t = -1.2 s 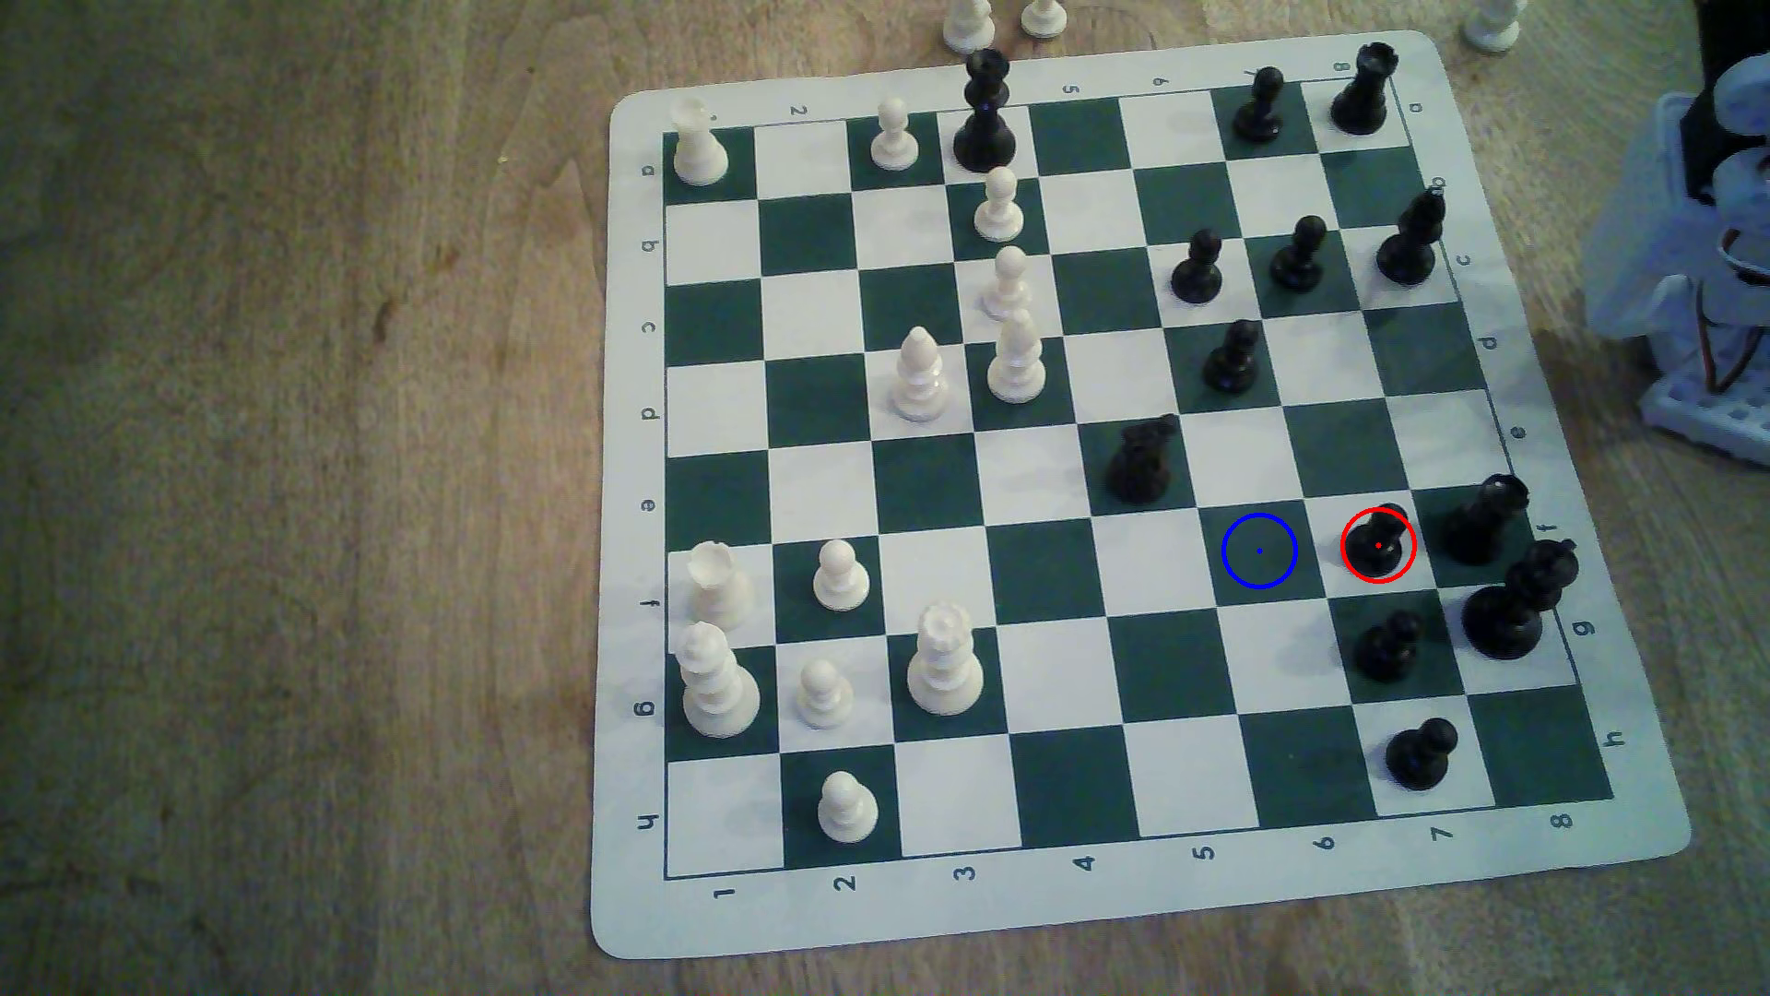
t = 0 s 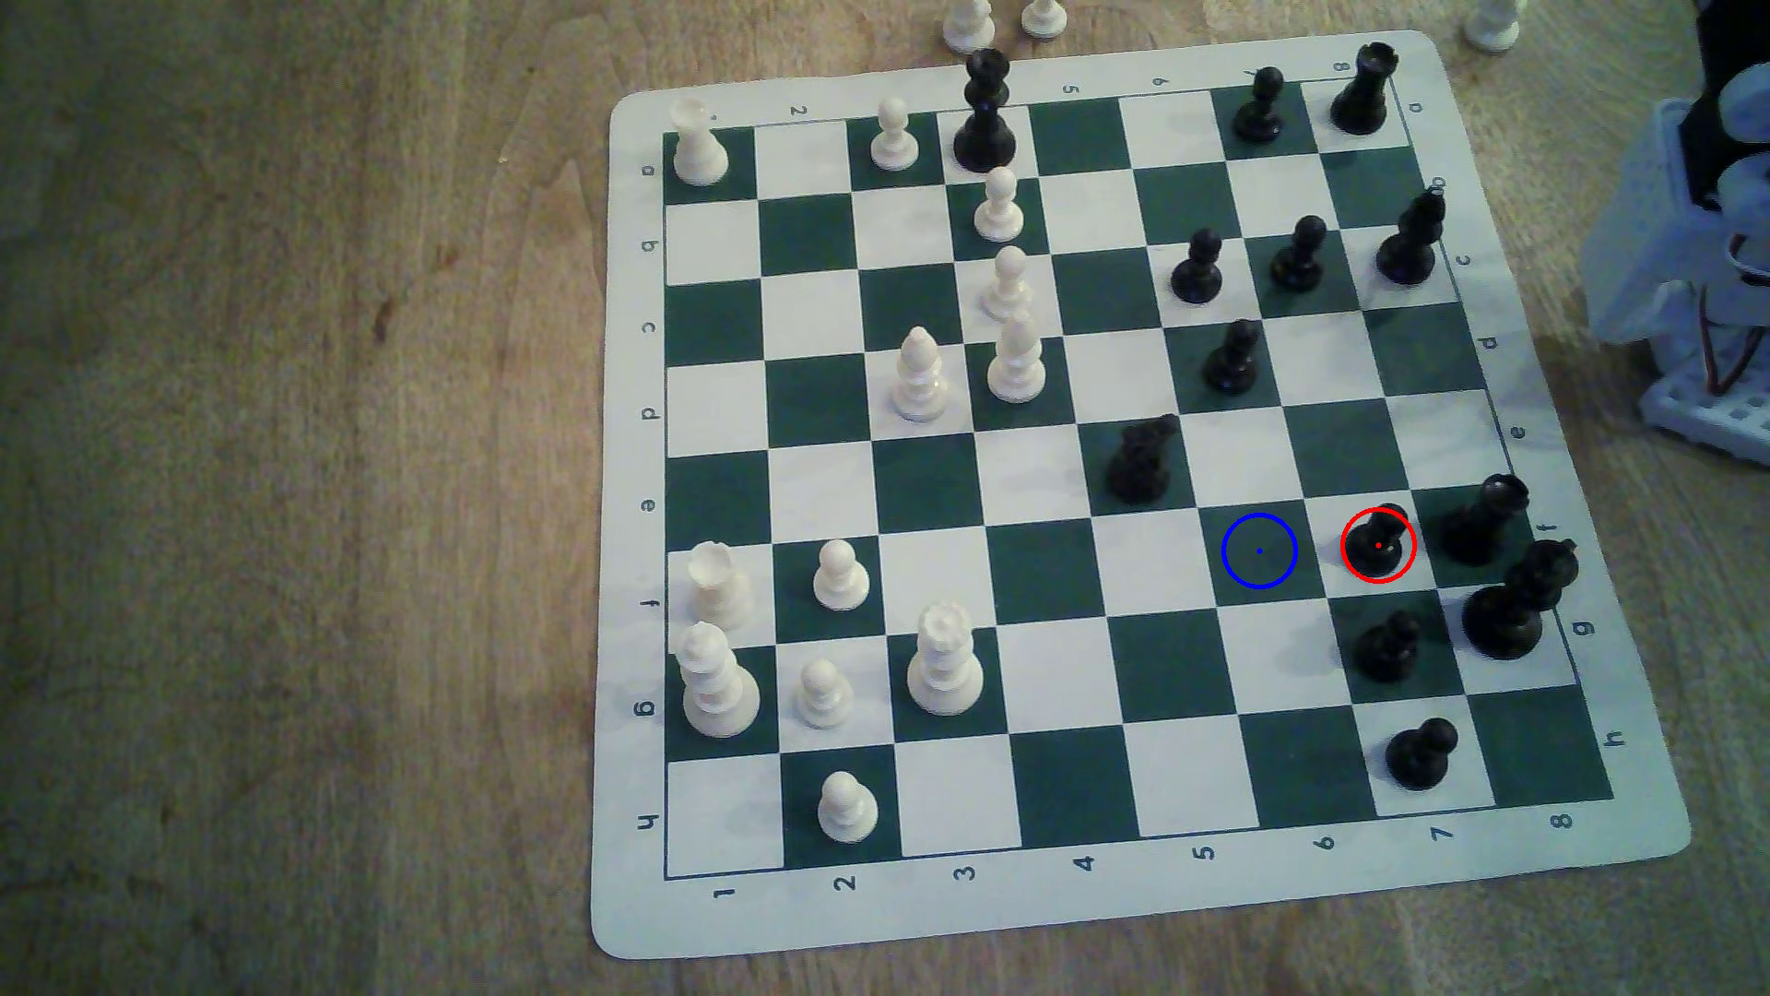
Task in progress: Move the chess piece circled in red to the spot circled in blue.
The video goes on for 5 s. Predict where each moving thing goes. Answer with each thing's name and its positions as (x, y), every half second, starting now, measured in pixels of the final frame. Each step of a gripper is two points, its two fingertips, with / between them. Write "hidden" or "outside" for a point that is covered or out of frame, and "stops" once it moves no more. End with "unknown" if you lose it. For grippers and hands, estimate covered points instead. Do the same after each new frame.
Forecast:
black pawn: (1380, 540) (1380, 540) (1380, 540) (1380, 540) (1380, 540) (1380, 540) (1380, 540) (1378, 533) (1380, 525) (1325, 512) (1277, 510)
gripper: outside outside (1329, 132)/(1331, 137) (1482, 438)/(1525, 481) (1422, 505)/(1461, 549) (1376, 505)/(1406, 546) (1362, 520)/(1388, 558) (1353, 525)/(1369, 548) (1365, 534)/(1374, 547) (1341, 513)/(1351, 526) (1255, 503)/(1262, 517)

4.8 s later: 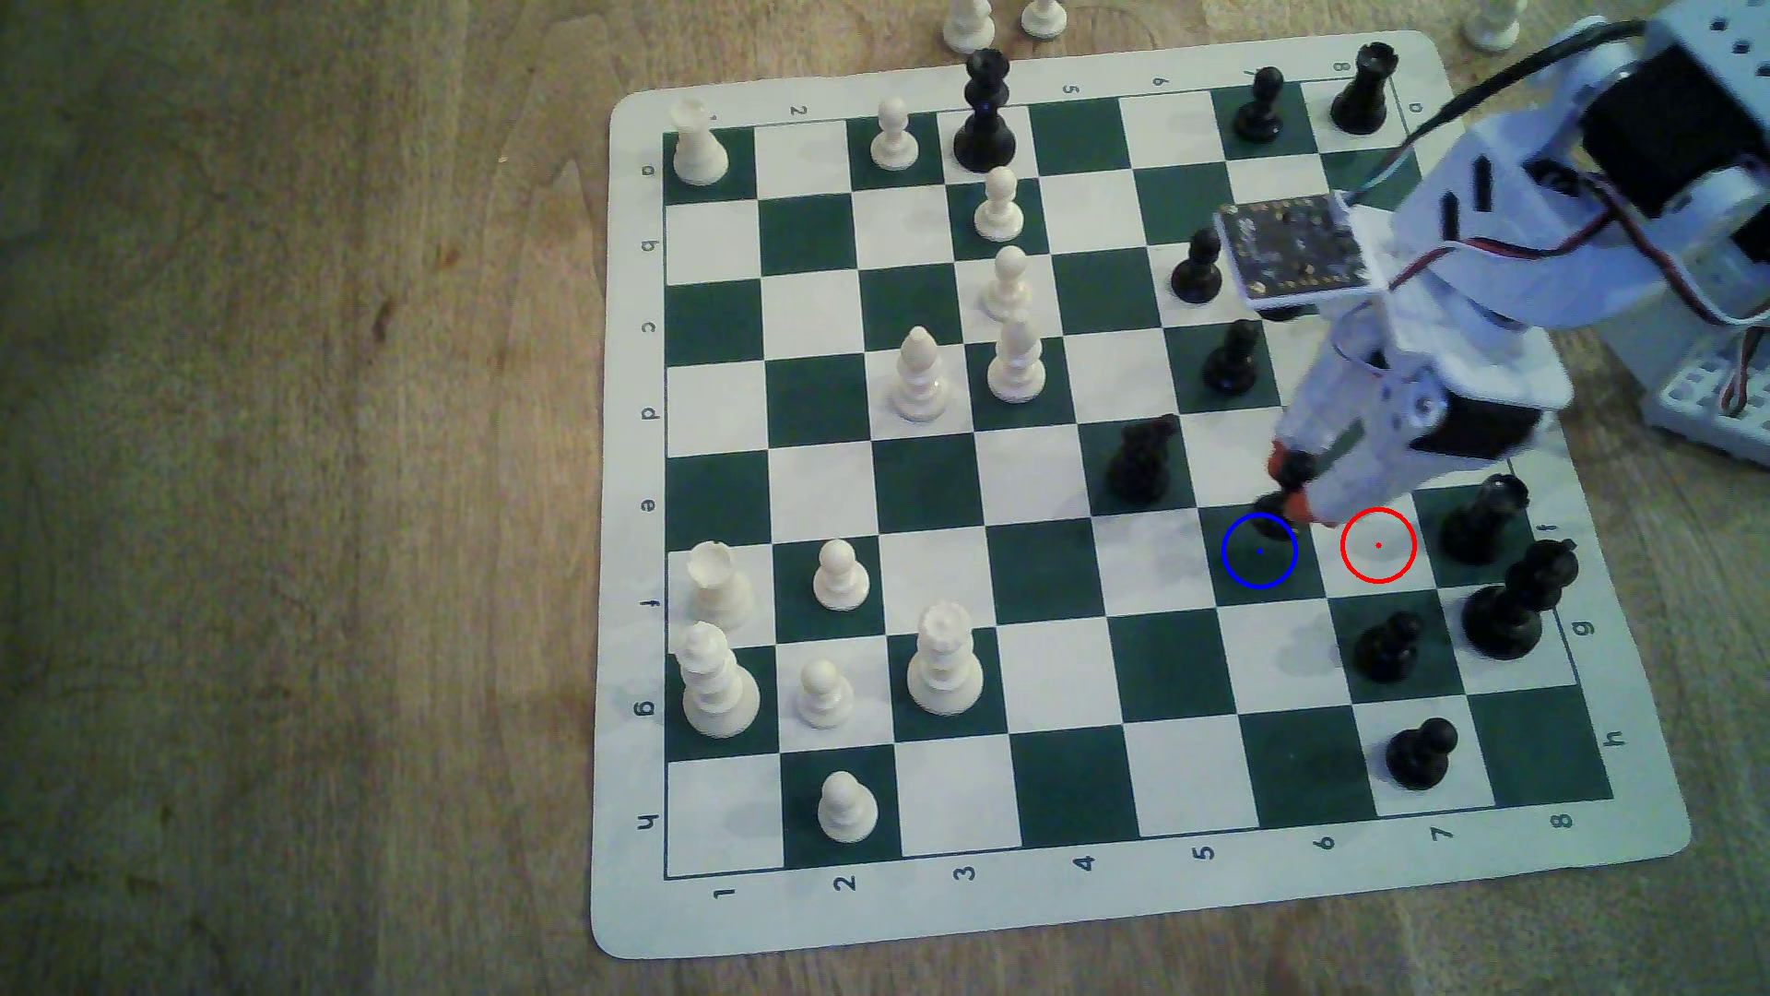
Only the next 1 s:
gripper: (1273, 507)/(1281, 520) (1257, 517)/(1265, 531) (1264, 542)/(1272, 555)

